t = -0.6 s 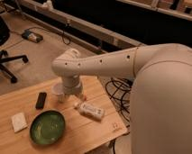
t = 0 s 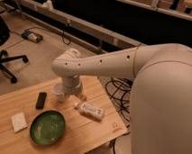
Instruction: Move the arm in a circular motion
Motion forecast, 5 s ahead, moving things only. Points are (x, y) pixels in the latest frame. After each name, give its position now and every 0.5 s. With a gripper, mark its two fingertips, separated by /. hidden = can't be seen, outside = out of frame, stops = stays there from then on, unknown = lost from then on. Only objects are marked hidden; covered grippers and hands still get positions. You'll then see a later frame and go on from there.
robot's right gripper: (67, 102)/(86, 100) (67, 102)/(86, 100) (67, 102)/(86, 100) (75, 91)/(92, 90) (83, 80)/(100, 79) (86, 85)/(103, 83) (85, 87)/(102, 81) (81, 81)/(96, 73) (76, 80)/(91, 72) (85, 82)/(101, 76) (81, 84)/(97, 76)

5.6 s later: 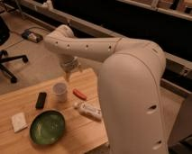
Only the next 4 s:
robot's right gripper: (69, 82)/(82, 72) (74, 87)/(88, 77) (79, 89)/(93, 79) (61, 91)/(74, 78) (54, 99)/(66, 84) (68, 112)/(80, 96) (85, 104)/(99, 92) (83, 82)/(97, 72) (69, 76)/(81, 65)

